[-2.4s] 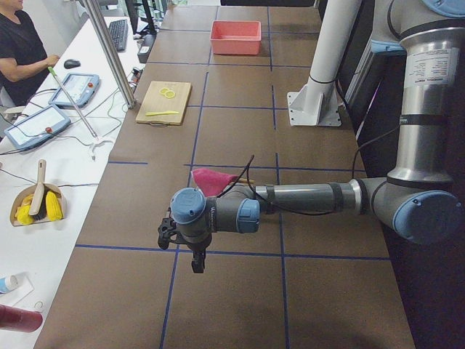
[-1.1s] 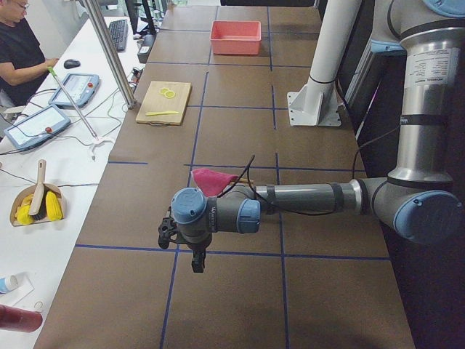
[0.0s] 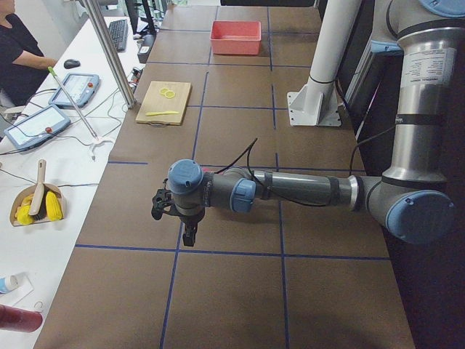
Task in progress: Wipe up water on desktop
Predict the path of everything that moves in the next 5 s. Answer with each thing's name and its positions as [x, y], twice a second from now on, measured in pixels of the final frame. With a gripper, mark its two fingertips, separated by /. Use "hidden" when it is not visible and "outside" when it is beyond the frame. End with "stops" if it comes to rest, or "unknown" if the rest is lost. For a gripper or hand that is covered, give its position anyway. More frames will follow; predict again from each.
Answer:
left gripper: [188, 246]/[190, 241] [188, 232]/[190, 228] [191, 223]/[192, 219] [194, 214]/[196, 210] [200, 206]/[201, 201] [205, 198]/[207, 192] [207, 193]/[209, 188] [207, 192]/[209, 186] [208, 191]/[209, 185] stops

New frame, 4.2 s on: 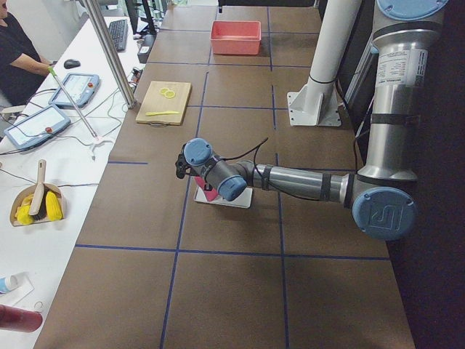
pink cloth: [213, 182] [213, 182] [214, 182] [208, 167] [201, 146] [194, 126] [196, 108] [203, 92] [210, 85] [216, 79] [222, 74]
left gripper: [208, 190]/[209, 185] [207, 189]/[209, 184] [206, 187]/[208, 183] [201, 168]/[203, 165] [195, 145]/[197, 142] [188, 121]/[190, 119] [193, 101]/[195, 99] [202, 82]/[205, 80] [208, 75]/[211, 73] [214, 69]/[217, 67] [219, 64]/[222, 62]
right gripper: [219, 13]/[222, 12] [219, 13]/[222, 12] [219, 13]/[222, 12] [219, 20]/[221, 19] [218, 28]/[221, 28] [217, 37]/[221, 36] [220, 48]/[225, 49] [223, 60]/[232, 64] [225, 60]/[234, 64] [227, 59]/[236, 63] [229, 58]/[237, 62]

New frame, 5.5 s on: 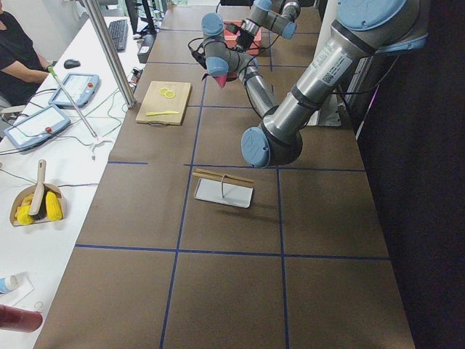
pink cloth: [222, 75] [222, 77] [222, 78] [225, 71] [228, 65] [235, 65] [245, 72] [255, 79] [256, 83] [243, 82] [228, 74]
left gripper: [219, 65]/[222, 63] [219, 66]/[222, 64] [219, 67]/[222, 64] [215, 73]/[218, 70] [211, 79]/[214, 75] [209, 98]/[212, 95] [208, 132]/[210, 128] [207, 165]/[209, 161] [206, 189]/[208, 186] [204, 201]/[205, 197] [203, 204]/[204, 200]
right gripper: [229, 59]/[237, 62] [230, 59]/[235, 61] [231, 60]/[234, 61] [230, 58]/[233, 59] [229, 56]/[232, 58] [234, 59]/[237, 60] [244, 66]/[247, 66] [255, 72]/[257, 73] [254, 77]/[256, 77] [237, 78]/[239, 78] [221, 70]/[223, 70]

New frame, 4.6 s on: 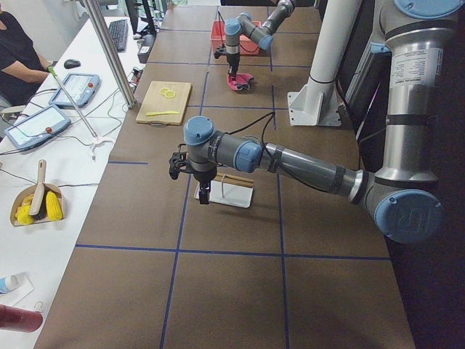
pink cloth: [240, 81] [223, 71] [228, 75] [234, 79] [235, 80] [235, 80] [231, 78] [224, 68] [226, 48] [228, 27] [229, 21]
left gripper: [203, 204]/[205, 200] [203, 204]/[204, 200] [202, 204]/[203, 200] [201, 204]/[203, 200] [201, 204]/[202, 200] [200, 204]/[202, 199] [200, 204]/[201, 199] [200, 206]/[201, 202] [198, 218]/[201, 214] [197, 229]/[201, 226] [197, 237]/[201, 234]
right gripper: [232, 79]/[234, 79] [217, 66]/[219, 66] [225, 71]/[227, 71] [235, 78]/[237, 78] [234, 78]/[236, 78] [233, 79]/[235, 79] [228, 76]/[230, 76] [220, 64]/[222, 64] [223, 42]/[225, 42] [225, 19]/[228, 19] [227, 12]/[230, 12]

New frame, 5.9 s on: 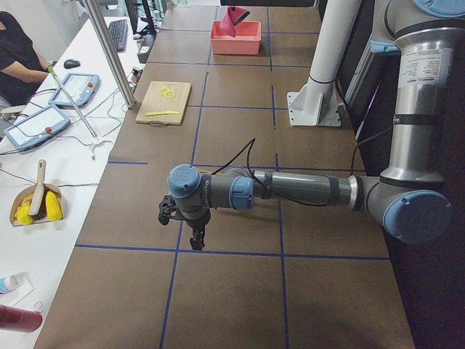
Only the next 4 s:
pink cloth: [232, 20] [231, 37] stops
left gripper: [196, 250]/[201, 246] [196, 250]/[201, 246] [199, 258]/[204, 254] [201, 265]/[206, 261] stops

